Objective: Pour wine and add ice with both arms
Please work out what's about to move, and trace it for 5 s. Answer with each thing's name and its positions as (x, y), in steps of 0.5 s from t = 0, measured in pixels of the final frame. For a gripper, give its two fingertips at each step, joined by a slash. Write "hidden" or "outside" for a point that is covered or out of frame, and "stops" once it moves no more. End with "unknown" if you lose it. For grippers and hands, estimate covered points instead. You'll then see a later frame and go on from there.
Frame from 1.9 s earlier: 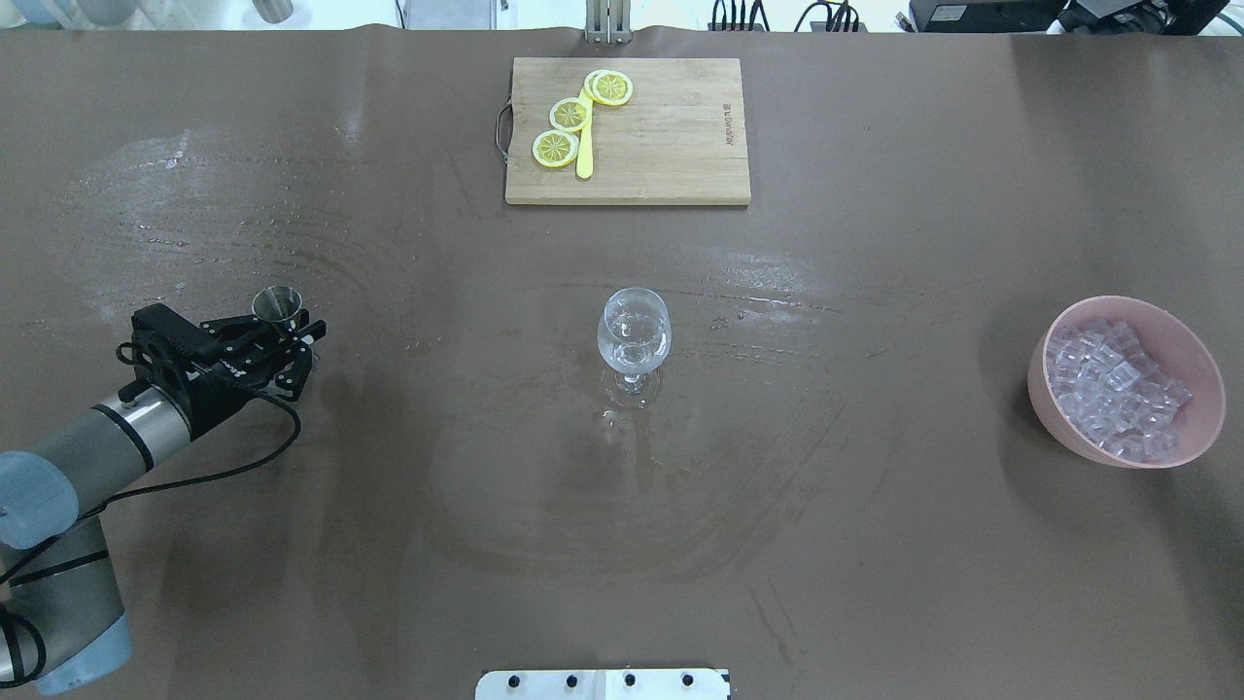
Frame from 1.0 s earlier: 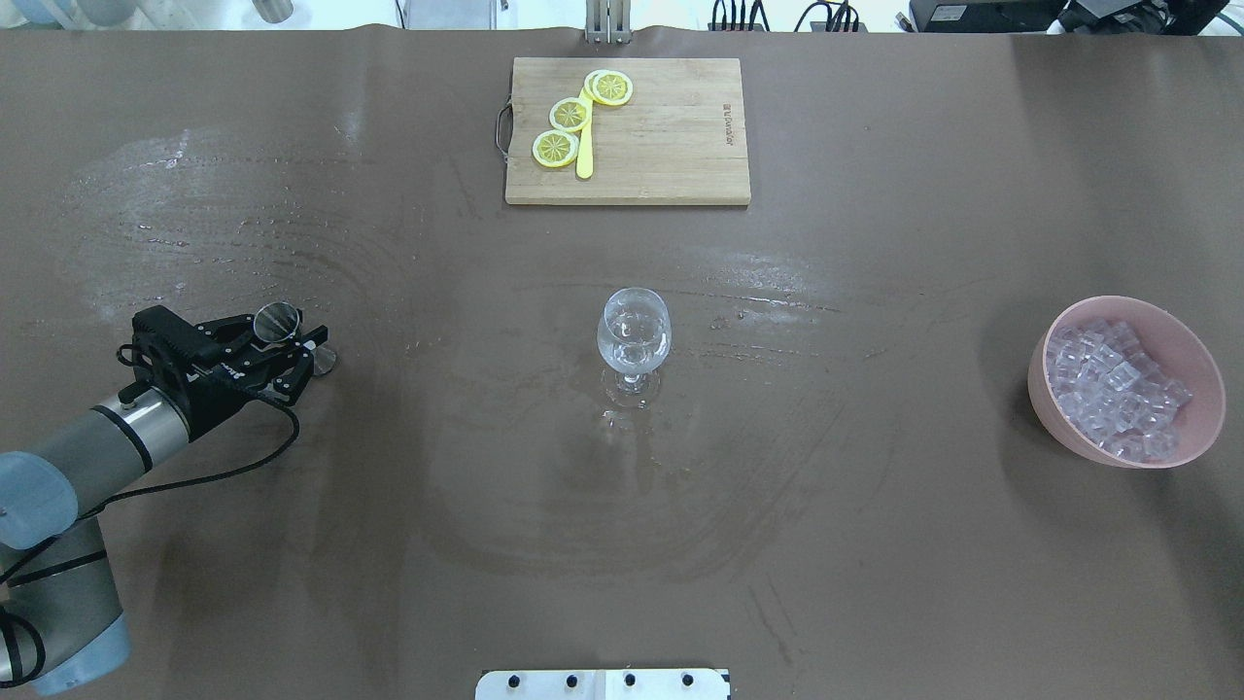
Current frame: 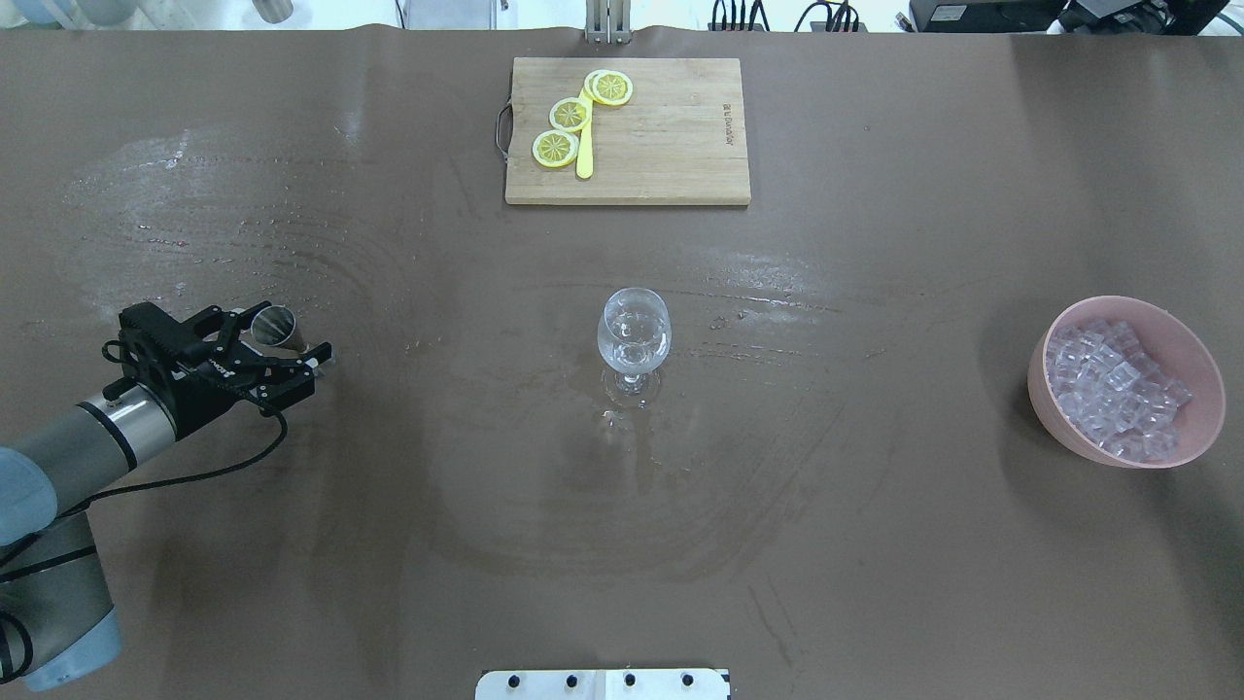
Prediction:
robot's left gripper: (279, 308)/(333, 346) (276, 290)/(329, 331) (259, 254)/(312, 296) (213, 201)/(270, 241) (57, 157)/(122, 194) outside outside outside stops
robot's right gripper: outside outside outside outside outside outside outside outside (1153, 296)/(1234, 297) (1115, 338)/(1191, 342) (1090, 353)/(1155, 356)

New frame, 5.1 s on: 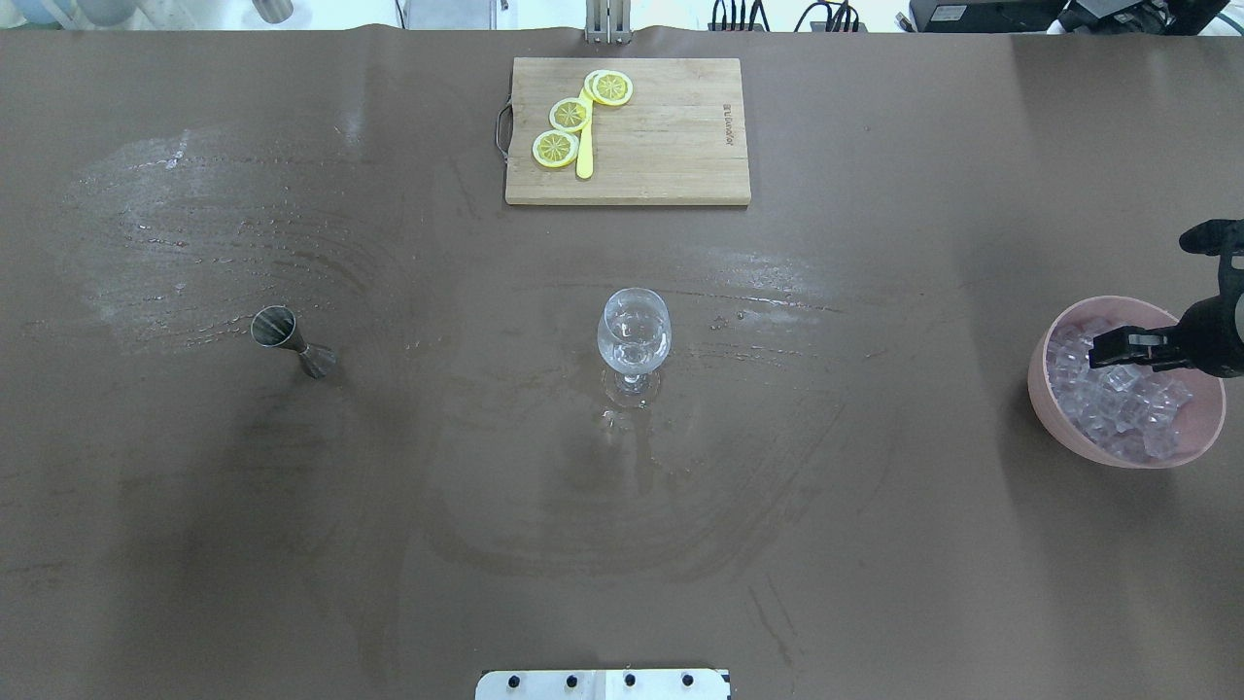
clear ice cube: (1118, 381) (1118, 381) (1117, 381) (1116, 380) (1106, 371) (1042, 333) (943, 279) (835, 258) (740, 286) (658, 314) (626, 328)
robot's right gripper: (1091, 356)/(1152, 359) (1098, 371)/(1152, 373) (1106, 381)/(1152, 382) (1110, 383)/(1141, 384) (1102, 375)/(1124, 376) (1048, 307)/(1069, 307) (954, 245)/(977, 248) (823, 252)/(848, 258) (710, 281)/(735, 291) (618, 298)/(641, 309) (614, 313)/(637, 324)

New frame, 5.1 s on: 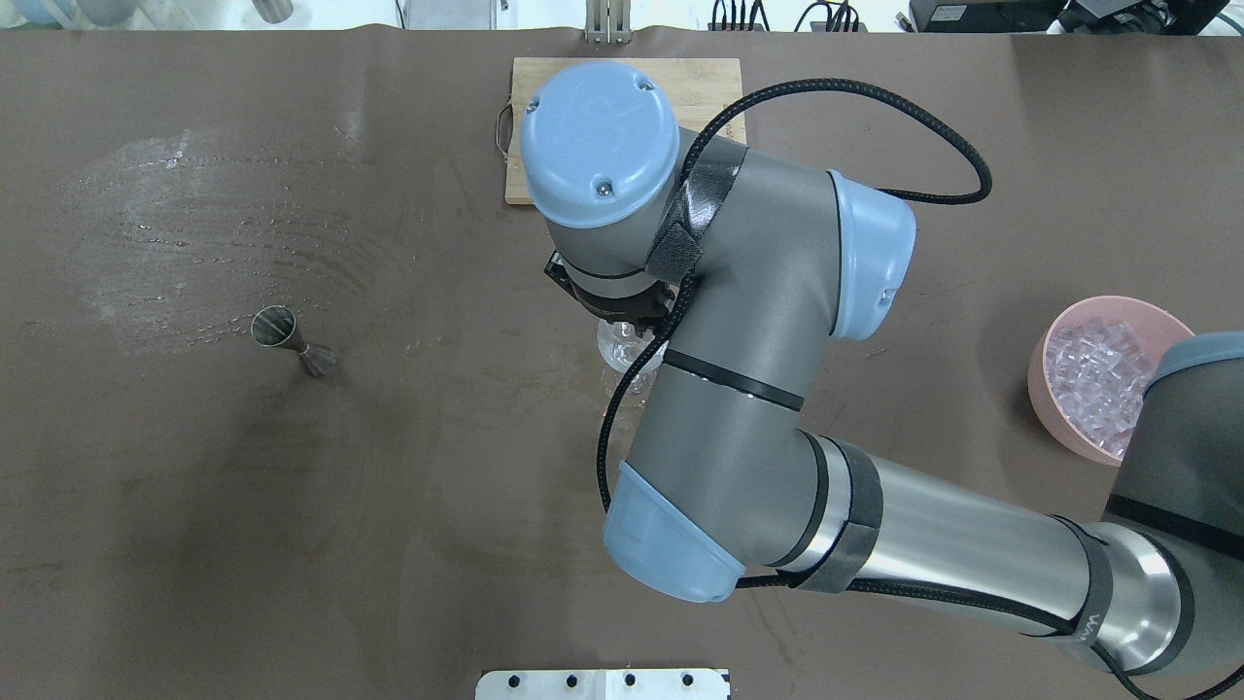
robot's right gripper: (616, 314)/(639, 324) (617, 313)/(641, 323) (614, 303)/(651, 317) (590, 282)/(678, 314) (674, 250)/(766, 275) (875, 174)/(969, 182) (1086, 174)/(1178, 166) outside outside outside outside

